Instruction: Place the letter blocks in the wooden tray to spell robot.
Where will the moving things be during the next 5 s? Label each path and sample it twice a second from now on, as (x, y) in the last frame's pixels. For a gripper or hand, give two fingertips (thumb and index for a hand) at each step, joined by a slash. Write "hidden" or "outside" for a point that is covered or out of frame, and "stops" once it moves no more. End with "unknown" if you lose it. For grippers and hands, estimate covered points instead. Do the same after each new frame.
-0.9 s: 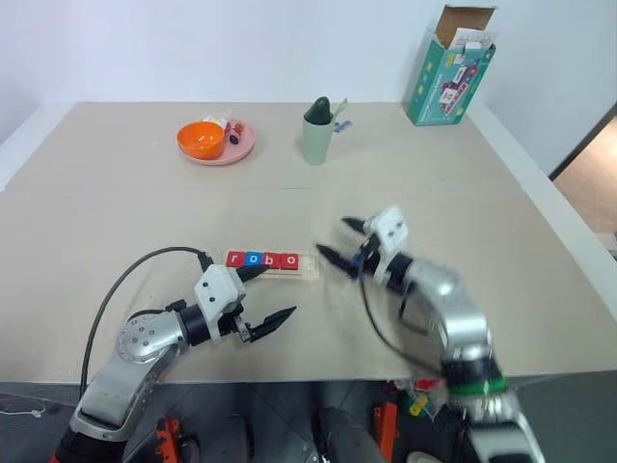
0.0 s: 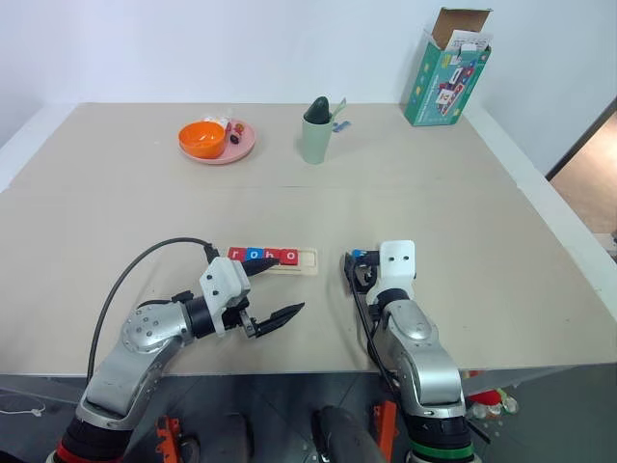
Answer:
blue letter t block: (361, 257) (360, 256) (350, 257) (338, 255) hidden (337, 255) (337, 255) (335, 257) (335, 257) (331, 261) (325, 270)
left gripper: (280, 260)/(306, 303) (280, 261)/(306, 304) (281, 263)/(305, 306) (285, 267)/(308, 311) (285, 269)/(308, 313) (285, 269)/(306, 312) (279, 273)/(301, 315) stops
right gripper: (346, 254)/(378, 257) (350, 259)/(374, 259) (341, 262)/(362, 260) (329, 260)/(350, 258) (326, 259)/(356, 257) (338, 222)/(369, 201) (326, 269)/(332, 234) (327, 270)/(333, 243) (328, 270)/(335, 243) (327, 279)/(332, 254) (324, 279)/(326, 262)
human hand on the left: outside outside outside outside outside outside (60, 248)/(29, 282) (83, 254)/(52, 285) (75, 271)/(40, 304) (58, 286)/(27, 319) (44, 297)/(10, 332)

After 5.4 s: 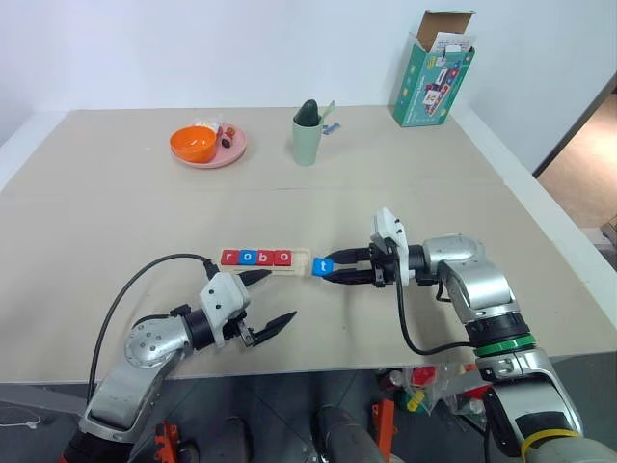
blue letter t block: (323, 266) (300, 252) (303, 257) (301, 258) (302, 255) (303, 255) (303, 255) (303, 255) (302, 254) (300, 254) (297, 254)
red letter r block: (229, 258) (232, 257) (231, 257) (230, 258) (233, 268) (234, 270) (234, 270) (234, 270) (234, 270) (232, 271) (229, 272)
left gripper: (272, 271)/(297, 312) (253, 255)/(283, 287) (250, 256)/(282, 287) (250, 257)/(282, 287) (250, 257)/(282, 289) (251, 259)/(282, 293) (253, 259)/(284, 292) (255, 258)/(285, 291) (255, 258)/(285, 292) (253, 259)/(283, 293) (248, 259)/(279, 291)
right gripper: (322, 277)/(324, 258) (299, 261)/(303, 244) (302, 267)/(305, 250) (299, 267)/(302, 250) (298, 271)/(302, 247) (299, 268)/(307, 238) (305, 256)/(308, 238) (311, 249)/(311, 246) (311, 255)/(311, 252) (311, 253)/(310, 249) (316, 246)/(315, 243)

